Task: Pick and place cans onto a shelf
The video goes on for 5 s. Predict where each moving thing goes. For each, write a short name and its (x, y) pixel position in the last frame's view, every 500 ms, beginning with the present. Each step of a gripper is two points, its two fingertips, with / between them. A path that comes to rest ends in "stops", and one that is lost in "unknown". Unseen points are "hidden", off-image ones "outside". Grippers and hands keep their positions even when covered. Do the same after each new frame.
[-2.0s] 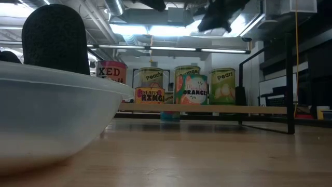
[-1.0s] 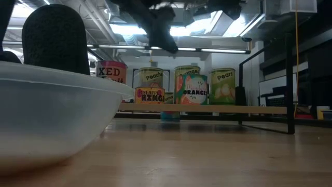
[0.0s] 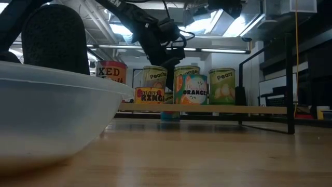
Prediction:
tomato can with blue band: (170, 107) (171, 107) (172, 107) (171, 100) (167, 73) (138, 99) (113, 115) hidden hidden hidden hidden
robot's left gripper: (173, 95)/(175, 95) (173, 96)/(174, 96) (173, 95)/(173, 95) (172, 85)/(172, 85) (169, 58)/(169, 58) (150, 40)/(150, 40) (138, 42)/(138, 42) (137, 43)/(138, 42) (124, 45)/(126, 44) (89, 41)/(92, 40) (63, 65)/(67, 65)

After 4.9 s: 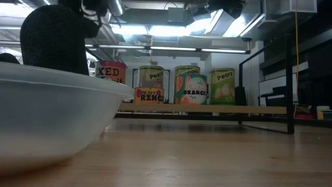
robot's left gripper: (68, 62)/(72, 61) (41, 79)/(45, 80) (34, 83)/(39, 85) (43, 87)/(50, 88) (51, 89)/(59, 89) (54, 97)/(62, 97) (56, 101)/(64, 100) (35, 96)/(44, 96) (21, 107)/(31, 107) (34, 91)/(43, 89) (32, 101)/(42, 98)

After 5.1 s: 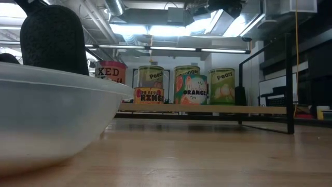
robot's left gripper: (33, 102)/(42, 98) (32, 102)/(42, 99) (32, 103)/(43, 101) (27, 100)/(40, 98) (30, 100)/(43, 99) (36, 96)/(50, 94) (61, 100)/(71, 96) (56, 71)/(66, 69) (18, 66)/(30, 66) (24, 86)/(35, 86) (25, 94)/(36, 94)

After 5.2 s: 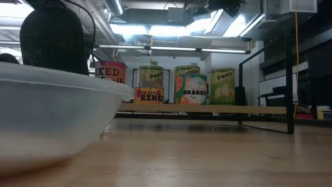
black slipper: (54, 59) (54, 59) (54, 59) (56, 59) (57, 60) (59, 60) (62, 59) (64, 59) (53, 60) (43, 60) (41, 65)
robot's left gripper: (23, 102)/(34, 102) (31, 99)/(42, 98) (19, 68)/(27, 66) outside/(2, 64) outside/(4, 66) (2, 68)/(7, 68) (0, 77)/(6, 78) outside/(5, 78) outside/(11, 99) (11, 98)/(23, 99) (9, 109)/(19, 110)

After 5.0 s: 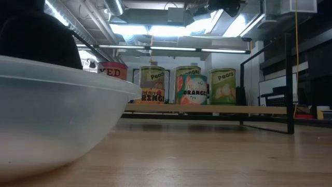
tomato can with blue band: hidden hidden hidden hidden (64, 41) (44, 12) hidden hidden hidden hidden hidden
black slipper: (41, 65) (41, 68) (40, 65) (53, 70) (56, 71) stops
robot's left gripper: (9, 109)/(19, 110) (21, 112)/(22, 112) (22, 95)/(22, 95) (23, 55)/(23, 55) (42, 30)/(42, 30) outside outside outside outside stops
robot's right gripper: (209, 4)/(208, 9) (209, 4)/(208, 9) (209, 4)/(208, 8) (209, 4)/(208, 8) (209, 4)/(208, 8) (209, 4)/(208, 8) (209, 4)/(208, 8) outside/(209, 4) (219, 0)/(216, 6) (218, 4)/(215, 10) (217, 2)/(214, 8)

